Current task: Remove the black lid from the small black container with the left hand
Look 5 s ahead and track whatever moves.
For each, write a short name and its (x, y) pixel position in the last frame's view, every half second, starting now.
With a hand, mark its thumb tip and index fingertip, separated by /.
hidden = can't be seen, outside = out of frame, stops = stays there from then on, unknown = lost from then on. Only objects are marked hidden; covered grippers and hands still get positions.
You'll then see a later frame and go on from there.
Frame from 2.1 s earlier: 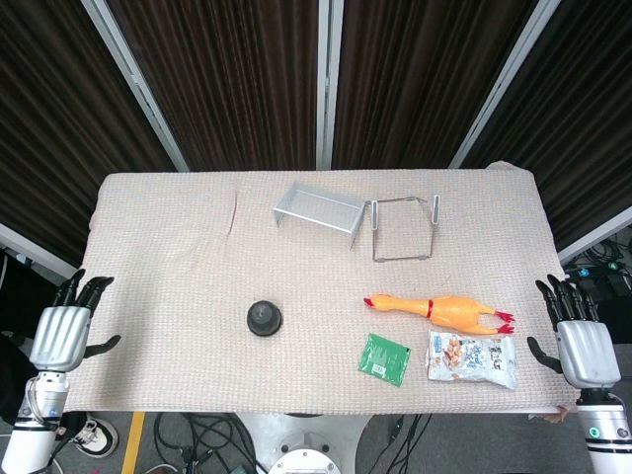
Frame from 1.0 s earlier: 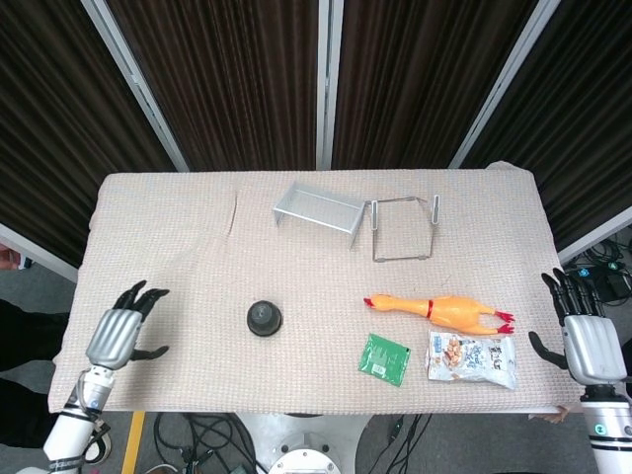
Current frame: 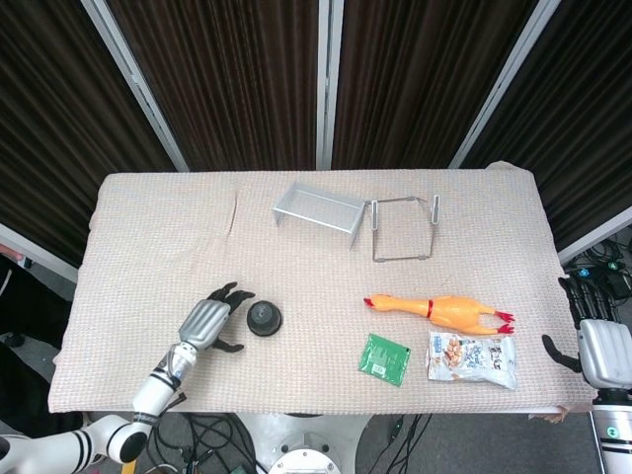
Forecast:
black dome-shaped lid: (264, 317) (264, 317) (264, 317) (264, 317) (264, 316) (263, 313) (250, 293) (224, 256) (213, 226) (219, 211) (229, 252)
round black container base with dice: (265, 320) (265, 320) (265, 320) (265, 320) (265, 319) (264, 316) (251, 296) (226, 258) (216, 228) (222, 213) (231, 254)
left hand: (243, 347)/(255, 295) (253, 343)/(265, 293) (260, 341)/(272, 290) (263, 340)/(274, 289) (265, 338)/(276, 290) (266, 334)/(277, 290) (254, 315)/(263, 274) (231, 279)/(235, 237) (224, 250)/(221, 207) (231, 234)/(225, 189) (235, 274)/(239, 232)

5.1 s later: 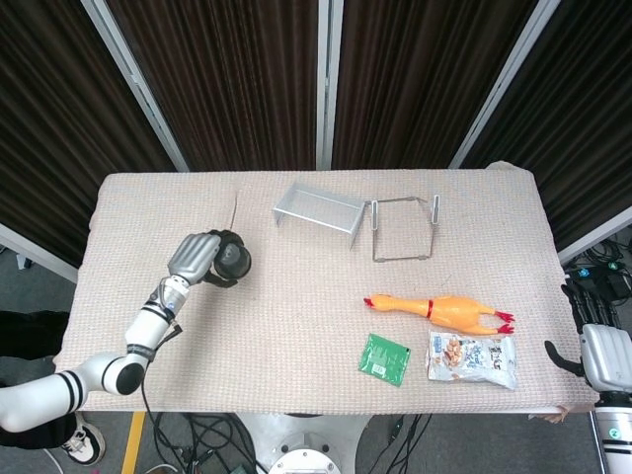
black dome-shaped lid: (231, 260) (236, 253) (242, 253) (244, 255) (211, 224) (247, 265) (260, 275) (252, 265) (257, 270) (250, 286) (251, 294)
round black container base with dice: (233, 263) (238, 256) (243, 256) (245, 258) (212, 229) (249, 269) (262, 278) (253, 268) (259, 273) (251, 289) (252, 297)
left hand: (236, 281)/(242, 241) (240, 276)/(246, 235) (245, 276)/(251, 234) (246, 279)/(254, 237) (216, 248)/(219, 210) (250, 288)/(258, 249) (261, 298)/(271, 256) (254, 289)/(263, 247) (262, 293)/(269, 252) (252, 308)/(261, 269) (252, 316)/(261, 277)

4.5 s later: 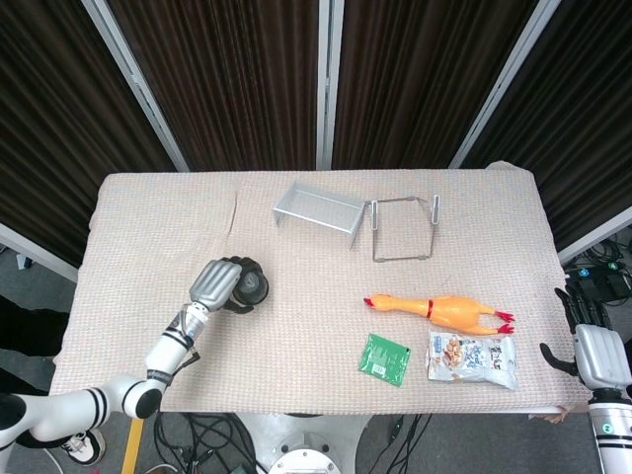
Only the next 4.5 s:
black dome-shaped lid: (250, 286) (251, 294) (253, 299) (254, 299) (254, 297) (240, 279) (224, 266) (218, 264) stops
round black container base with dice: (251, 289) (252, 297) (254, 302) stops
left hand: (252, 308)/(261, 269) (252, 316)/(261, 277) (253, 320)/(263, 280) (252, 320)/(265, 276) (249, 317)/(264, 275) (237, 300)/(249, 259) (221, 286)/(230, 240) (196, 282)/(199, 229) (148, 298)/(143, 243) (114, 325)/(107, 270)
right hand: (541, 344)/(555, 288) (537, 344)/(551, 288) (536, 344)/(548, 288) (536, 344)/(549, 288) (537, 344)/(550, 288) (537, 344)/(549, 288) (538, 344)/(551, 288) (538, 344)/(552, 288) (533, 343)/(546, 288) (529, 343)/(541, 288)

